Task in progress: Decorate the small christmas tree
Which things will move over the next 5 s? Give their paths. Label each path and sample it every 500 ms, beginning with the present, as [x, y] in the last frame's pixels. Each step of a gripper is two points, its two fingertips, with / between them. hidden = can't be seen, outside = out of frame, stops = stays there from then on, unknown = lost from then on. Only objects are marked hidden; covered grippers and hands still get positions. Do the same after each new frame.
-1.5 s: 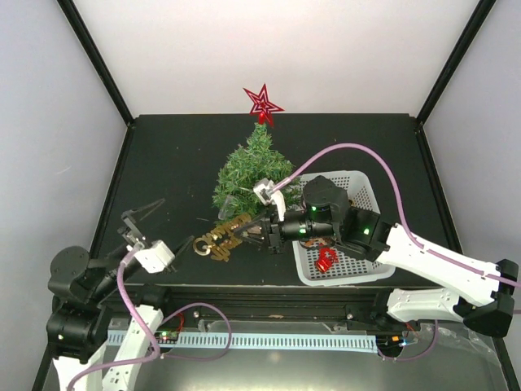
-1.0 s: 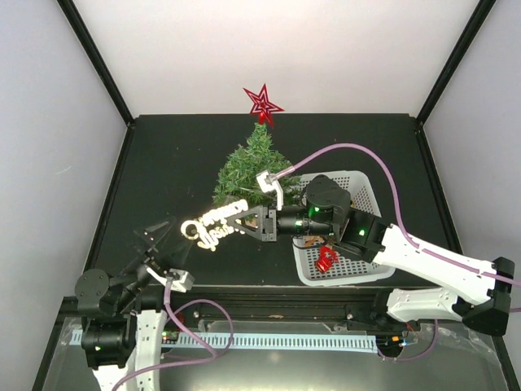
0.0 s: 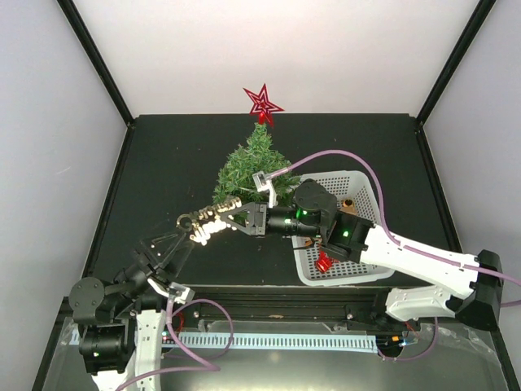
gold Merry Christmas sign ornament: [209, 221] [205, 227] [201, 233] [197, 237] [197, 231] [206, 203] [237, 214] [236, 221] [236, 222] [241, 213] [254, 193]
robot's left gripper: [183, 231]/[192, 242] [189, 236]/[192, 240] [191, 236]/[193, 241] [192, 239]/[192, 239] [187, 239]/[187, 239] [191, 201]/[191, 201] [223, 220]/[223, 220] [226, 227]/[226, 227] [227, 226]/[227, 226] [228, 219]/[226, 230] [219, 203]/[222, 231]
robot's right gripper: [222, 217]/[222, 217] [218, 220]/[218, 220] [215, 228]/[215, 228] [211, 235]/[212, 235] [227, 228]/[237, 222] [283, 212]/[298, 196] [263, 219]/[279, 198] [259, 223]/[269, 206] [251, 229]/[258, 214] [251, 221]/[251, 221] [272, 200]/[272, 200]

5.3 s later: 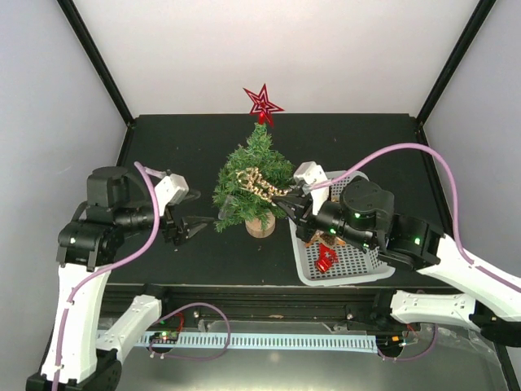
gold Merry Christmas sign ornament: [260, 187] [283, 175] [305, 171] [321, 173] [308, 163] [288, 158] [274, 161] [278, 160] [301, 161] [309, 173] [302, 176]
robot's left gripper: [200, 194]/[212, 220] [185, 188]/[202, 210] [185, 192]/[200, 216] [184, 194]/[198, 217] [183, 196]/[196, 218] stops
robot's right gripper: [274, 197]/[274, 197] [285, 185]/[285, 185] [314, 186]/[314, 186] [324, 187]/[324, 187] [310, 176]/[310, 176] [289, 164]/[289, 164] [274, 172]/[274, 172] [279, 170]/[279, 170] [310, 164]/[310, 164] [310, 183]/[310, 183] [305, 186]/[305, 186]

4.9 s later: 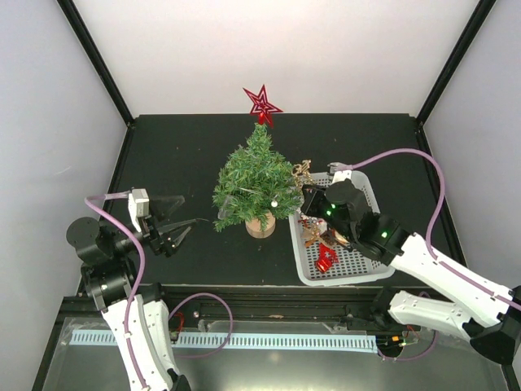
gold Merry Christmas sign ornament: [303, 176] [299, 175] [311, 168] [291, 181] [243, 206] [243, 195] [241, 191] [238, 195] stops
robot's right gripper: [304, 187]/[304, 187] [302, 185]/[302, 185] [311, 183]/[311, 183] [293, 200]/[293, 200] [256, 205]/[256, 205] [249, 203]/[249, 203] [253, 199]/[253, 199] [247, 207]/[254, 201] [250, 207]/[257, 199] [253, 202]/[255, 200] [253, 199]/[255, 198]

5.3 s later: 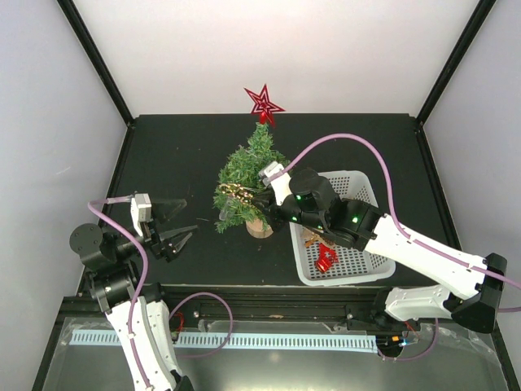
gold Merry Christmas sign ornament: [241, 195] [242, 197] [242, 193] [241, 195] [242, 203] [243, 212] stops
robot's right gripper: [253, 200]/[256, 197] [255, 198]/[255, 198] [254, 195]/[254, 195] [251, 196]/[251, 196] [250, 198]/[258, 189] [253, 195]/[263, 186] [253, 196]/[262, 187] [257, 199]/[267, 188] [238, 234]/[243, 226] [284, 222]/[296, 214] [322, 220]/[344, 222]

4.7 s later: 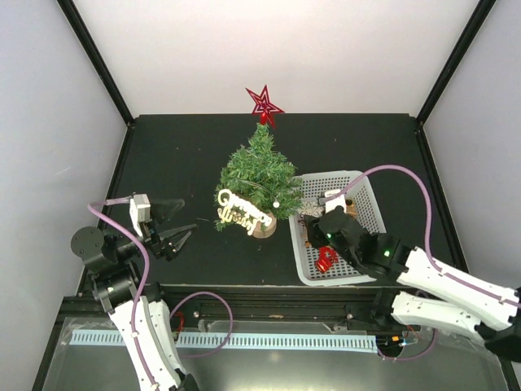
brown pine cone: hidden hidden hidden hidden hidden hidden [329, 192] [314, 190] [300, 186] [295, 183] hidden
robot's right gripper: [304, 218]/[322, 213] [316, 226]/[337, 229] [313, 234]/[332, 238] [316, 234]/[330, 236] [320, 235]/[330, 237] [325, 228]/[335, 229] [328, 199]/[337, 200] [311, 191]/[319, 191] [295, 187]/[304, 187] [288, 185]/[298, 185] [292, 182]/[303, 182]

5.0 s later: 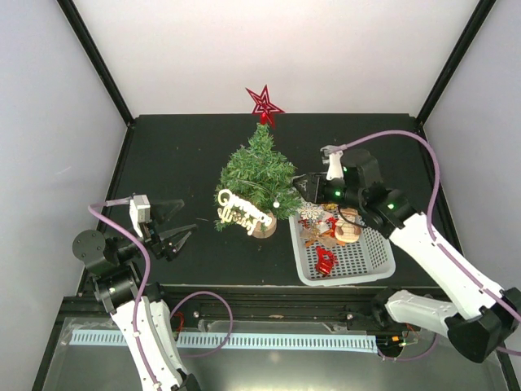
robot's left gripper: [182, 202]/[195, 226] [178, 199]/[192, 221] [170, 194]/[186, 212] stops
robot's right gripper: [294, 182]/[306, 182] [316, 218]/[329, 217] [311, 236]/[322, 237] [311, 233]/[321, 234] [314, 233]/[319, 234] [316, 231]/[320, 232] [324, 227]/[328, 228] [319, 231]/[326, 232] [318, 233]/[324, 234] [322, 232]/[322, 232] [330, 215]/[330, 215]

